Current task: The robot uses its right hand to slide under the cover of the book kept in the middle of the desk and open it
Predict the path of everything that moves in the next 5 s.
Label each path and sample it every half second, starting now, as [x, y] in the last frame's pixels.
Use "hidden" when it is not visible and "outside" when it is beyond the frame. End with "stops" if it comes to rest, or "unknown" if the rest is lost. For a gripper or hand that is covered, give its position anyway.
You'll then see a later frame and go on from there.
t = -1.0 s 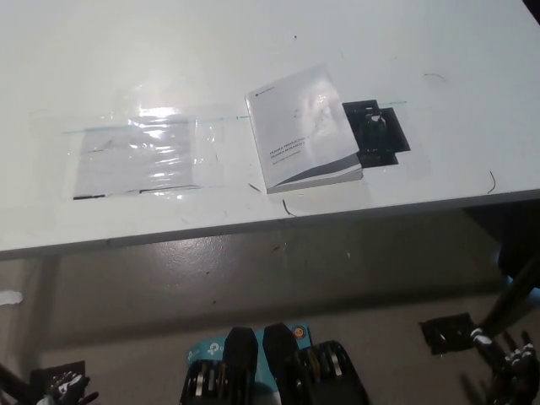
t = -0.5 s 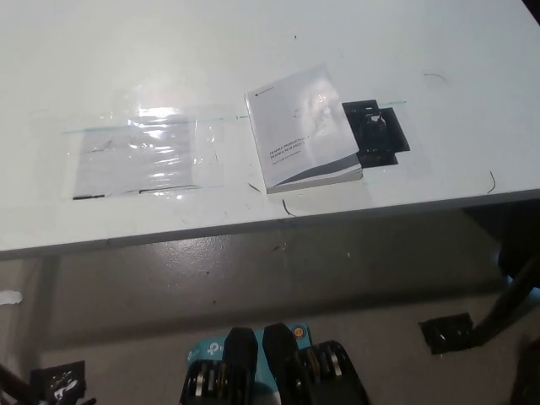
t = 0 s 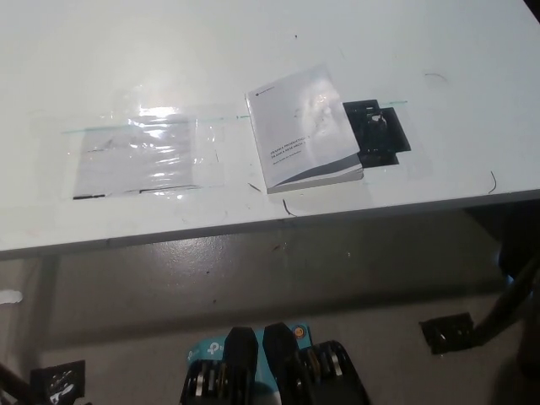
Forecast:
white paperback book: [303, 131] [303, 131] [303, 131] [303, 131] [303, 131] [303, 131] [301, 130] [298, 122] [296, 125] [281, 130] [266, 138]
right black robot hand: hidden [468, 73] [430, 84] [386, 109] [362, 129] [348, 135] [330, 139] [276, 121] [251, 107] [220, 140] [207, 174]

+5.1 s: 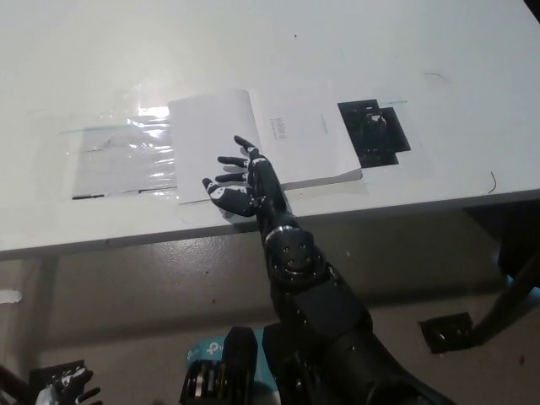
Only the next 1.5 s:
right black robot hand: [205, 181] [210, 159] [254, 57] [440, 113]

